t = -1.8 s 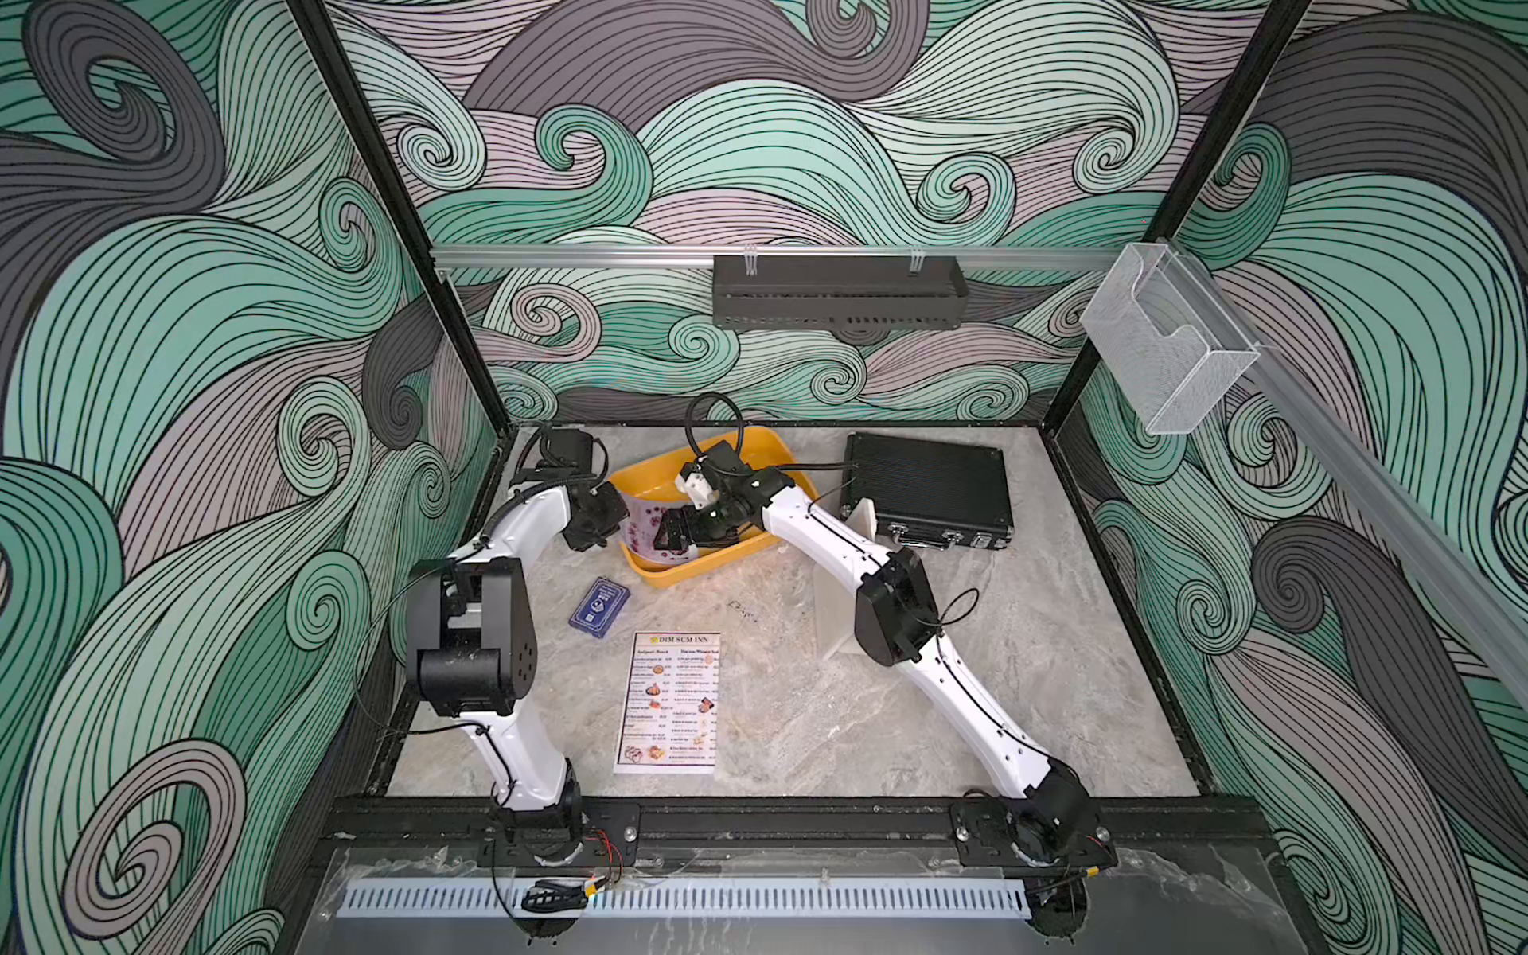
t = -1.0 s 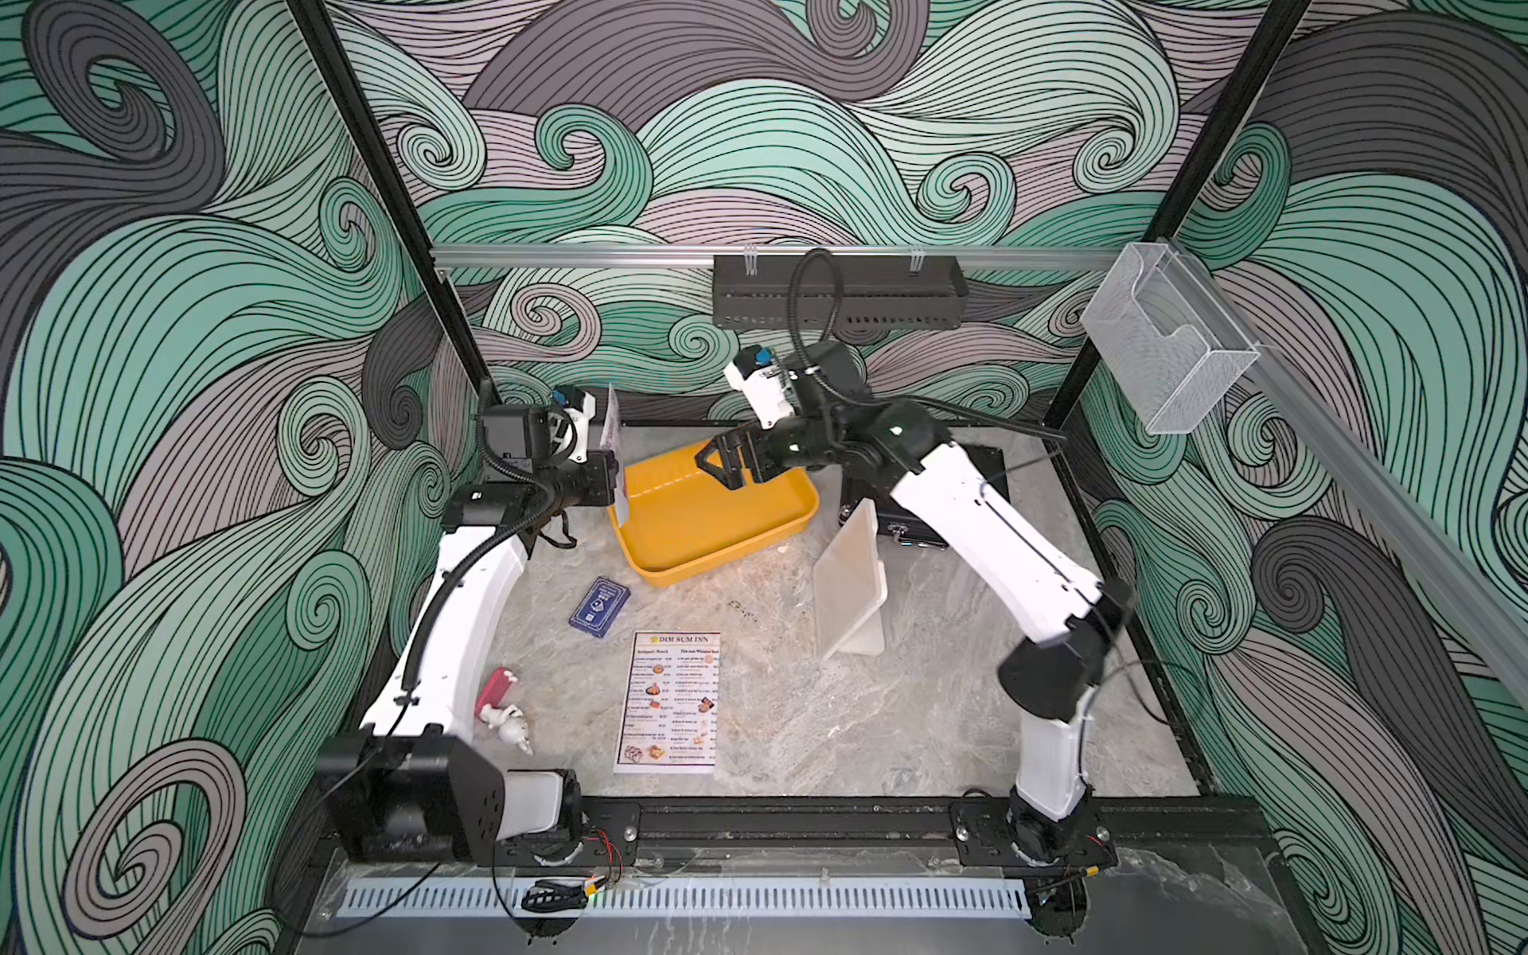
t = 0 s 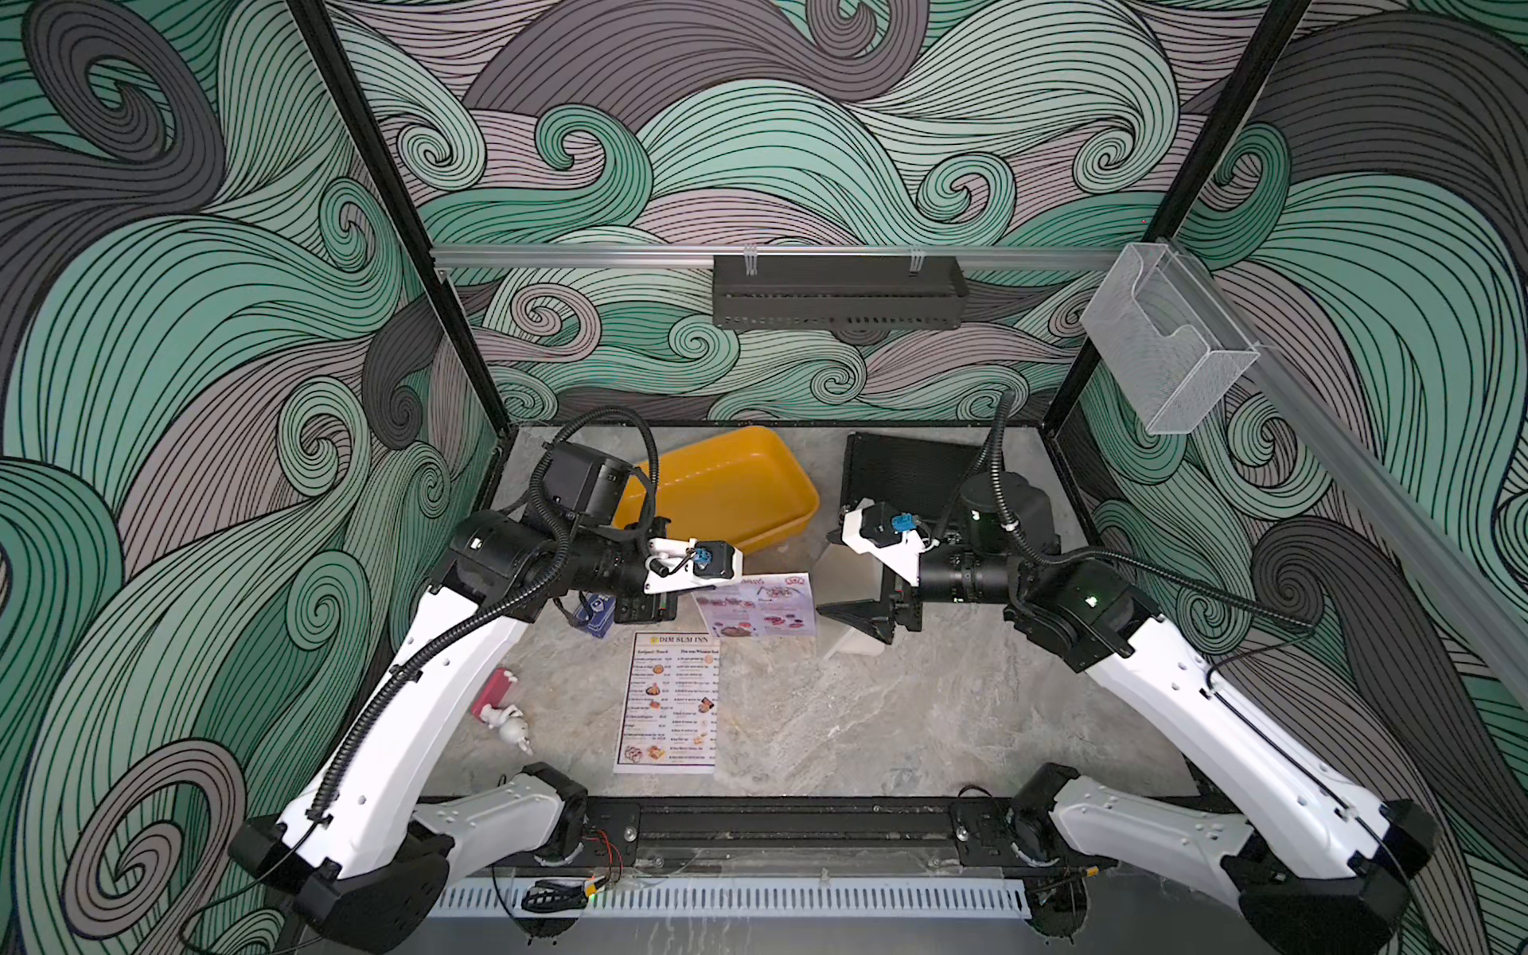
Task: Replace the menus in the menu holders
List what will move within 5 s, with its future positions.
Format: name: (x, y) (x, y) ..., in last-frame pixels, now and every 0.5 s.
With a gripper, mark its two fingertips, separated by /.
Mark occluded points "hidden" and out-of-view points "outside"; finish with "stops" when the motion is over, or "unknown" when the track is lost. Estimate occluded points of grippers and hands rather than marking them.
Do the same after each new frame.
pink specials menu sheet: (755, 604) (760, 595) (770, 587) (837, 531) (969, 492) (966, 489) (957, 483) (945, 489) (941, 498) (939, 509) (922, 523)
robot's left gripper: (713, 582)/(713, 586) (712, 580)/(712, 584) (714, 579)/(714, 582) (686, 484)/(721, 558) (738, 550)/(775, 577) (829, 609)/(843, 622) (852, 614)/(866, 628) (813, 600)/(833, 612) (809, 599)/(829, 610) (800, 583)/(826, 598) (824, 461)/(853, 515)
robot's right gripper: (820, 607)/(830, 540) (786, 622)/(788, 579) (780, 610)/(781, 600) (827, 567)/(827, 567) (955, 526)/(955, 526) (946, 514)/(947, 514) (944, 503)/(944, 503) (938, 510)/(938, 510) (937, 518)/(937, 518) (941, 526)/(941, 526) (932, 554)/(932, 554)

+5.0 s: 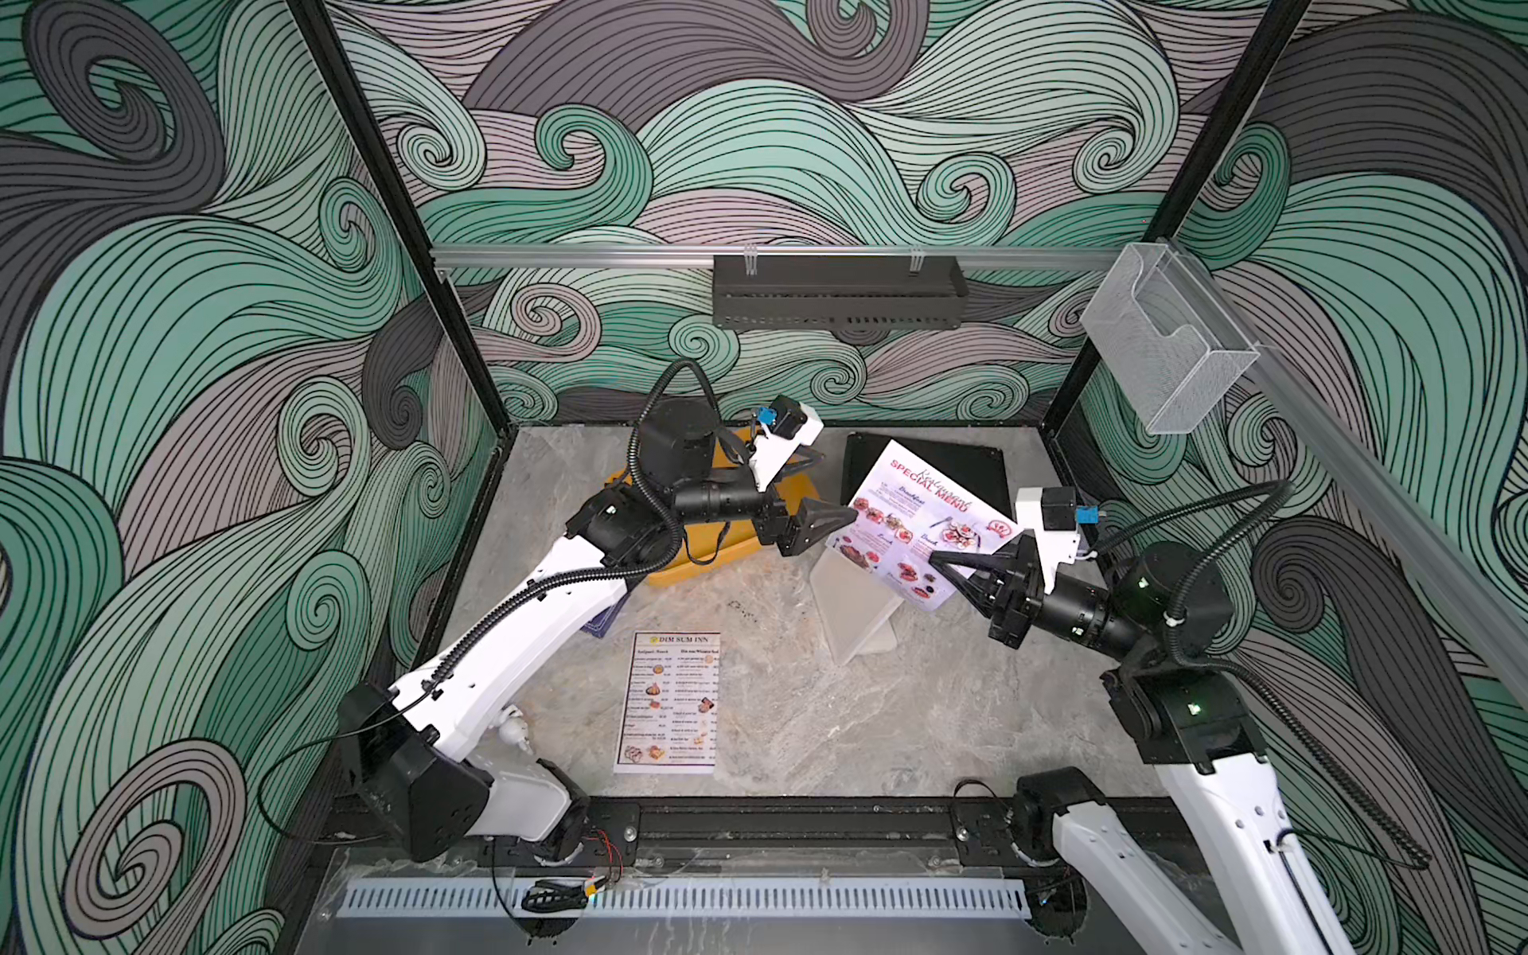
pink specials menu sheet: (922, 523) (922, 535) (922, 532) (922, 542) (941, 543) (951, 542) (954, 540) (953, 538) (943, 534) (941, 521) (938, 515)
robot's left gripper: (824, 461)/(853, 515) (857, 540)/(857, 542) (858, 542)/(858, 544) (866, 531)/(866, 533) (825, 511)/(844, 531) (817, 601)/(833, 606) (855, 613)/(866, 617) (848, 605)/(861, 610) (822, 593)/(838, 598) stops
robot's right gripper: (932, 555)/(932, 554) (926, 562)/(926, 562) (924, 582)/(936, 553) (924, 570)/(927, 561) (944, 554)/(944, 554) (950, 553)/(950, 553) (959, 548)/(959, 548) (957, 548)/(957, 548) (953, 541)/(953, 541) (952, 525)/(952, 525) (952, 522)/(952, 522)

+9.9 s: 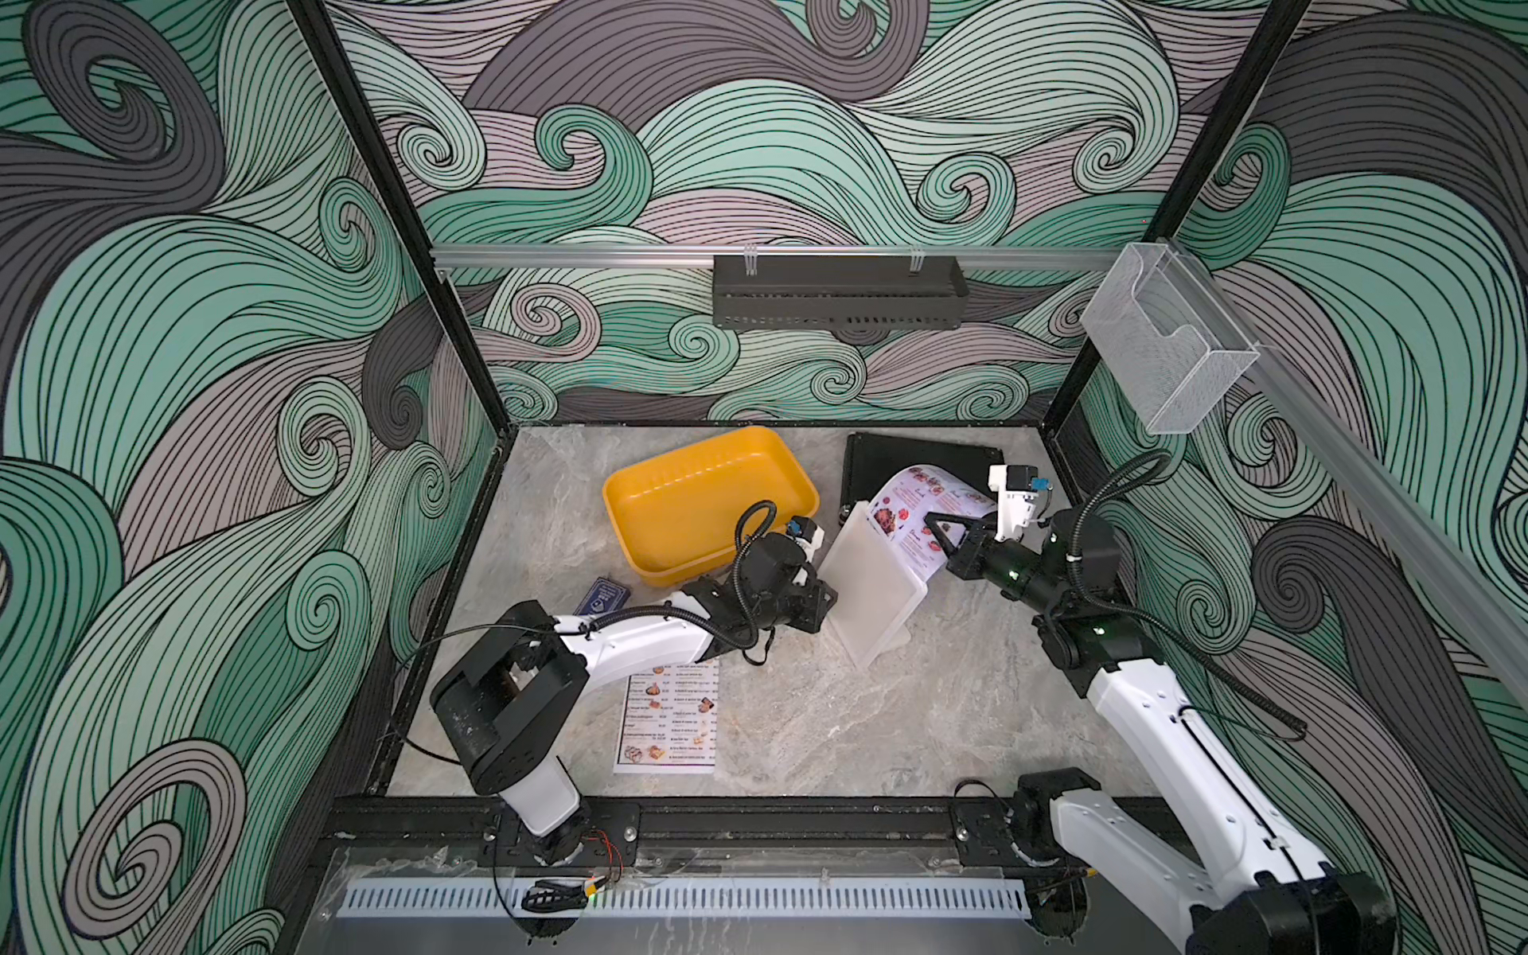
pink specials menu sheet: (924, 513) (920, 519) (914, 525) (908, 529) (901, 536) (900, 537) (898, 548) (897, 552) (893, 556) (888, 568) (886, 570)
robot's left gripper: (818, 592)/(835, 597) (818, 592)/(835, 597) (816, 591)/(834, 596) (815, 590)/(833, 592) (818, 585)/(837, 587) (818, 586)/(837, 588) (817, 588)/(836, 589) (816, 588)/(835, 590) (814, 567)/(839, 569) (854, 506)/(882, 503) (928, 484)/(960, 475)
robot's right gripper: (929, 516)/(930, 516) (924, 521)/(924, 521) (917, 535)/(917, 535) (910, 543)/(911, 543) (910, 541)/(922, 541) (911, 547)/(911, 547) (909, 548)/(922, 547) (909, 556)/(915, 555) (920, 554)/(923, 553) (911, 573)/(935, 569) (970, 572)/(1004, 573)

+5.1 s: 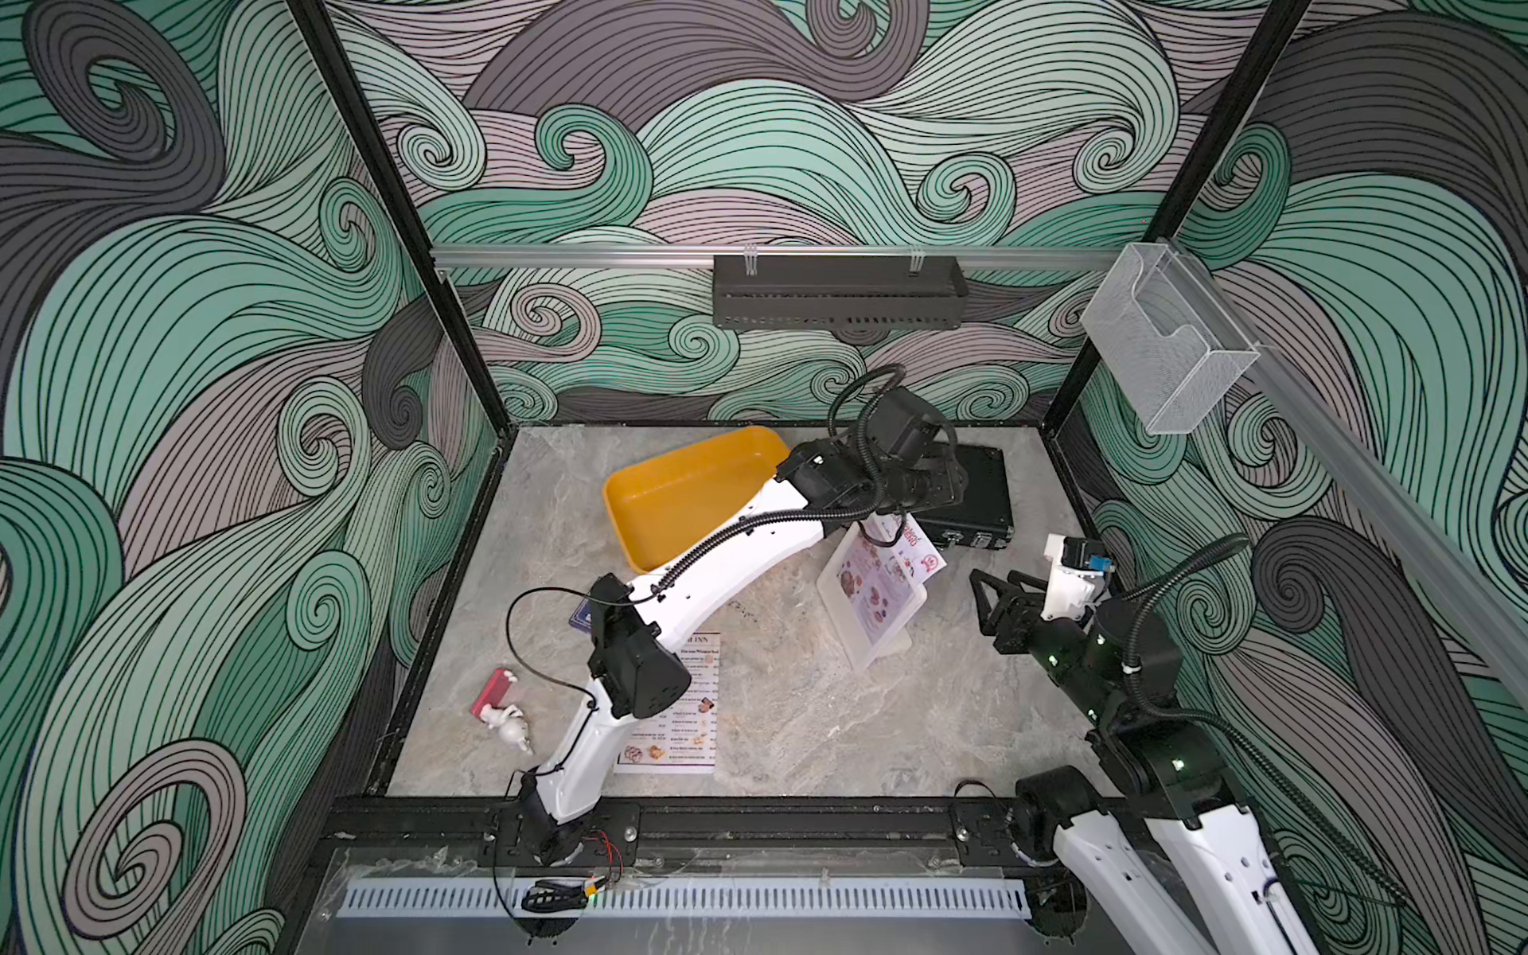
robot's left gripper: (933, 487)/(966, 479) (915, 521)/(948, 519) (902, 536)/(933, 536) (884, 522)/(914, 523) (833, 571)/(855, 570) (846, 579)/(868, 578) (846, 584)/(867, 582) (836, 586)/(857, 583) (818, 583)/(839, 579) (798, 577)/(818, 573) (770, 567)/(789, 562)
robot's right gripper: (973, 573)/(1008, 575) (980, 581)/(1015, 583) (979, 582)/(1015, 584) (964, 573)/(992, 576) (933, 552)/(954, 550) (912, 561)/(934, 554) (927, 546)/(954, 537) (913, 548)/(938, 538) (908, 551)/(933, 540) (923, 579)/(969, 561) (886, 598)/(915, 591)

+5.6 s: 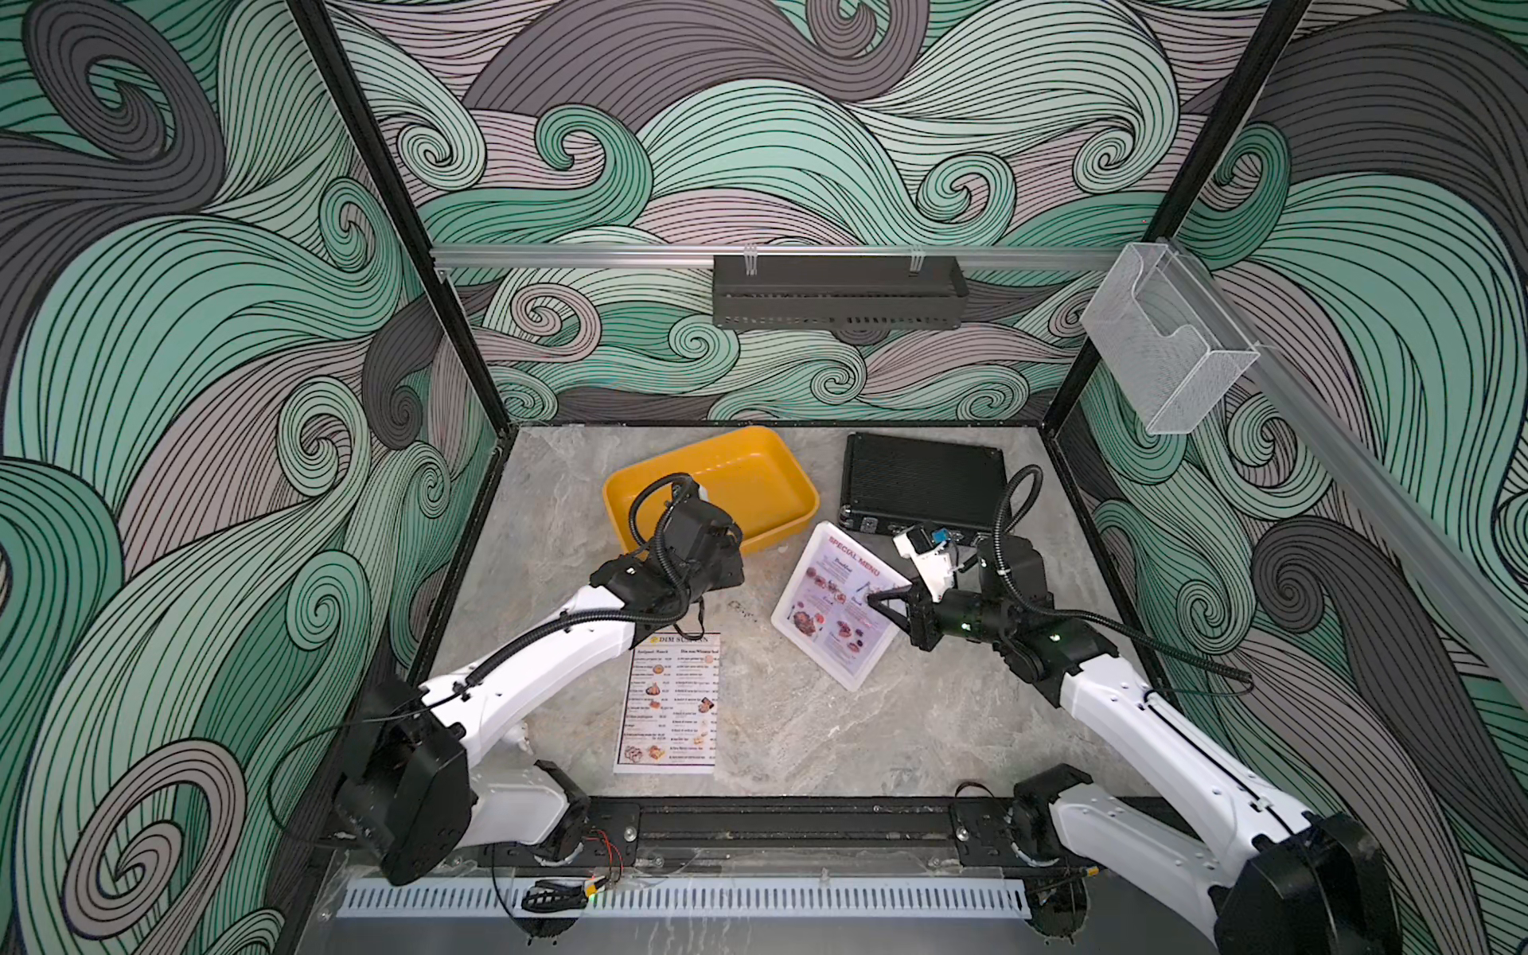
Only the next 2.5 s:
pink specials menu sheet: (838, 602) (814, 645) stops
translucent menu holder: (838, 606) (814, 645) stops
robot's left gripper: (718, 553)/(732, 550) (671, 570)/(686, 567) (588, 555)/(644, 534) (551, 543)/(610, 535) (547, 571)/(604, 561) (548, 560)/(605, 550)
robot's right gripper: (870, 599)/(873, 596) (843, 633)/(844, 613) (871, 595)/(901, 543) (955, 560)/(1010, 564) (947, 549)/(1001, 550) (943, 545)/(998, 545)

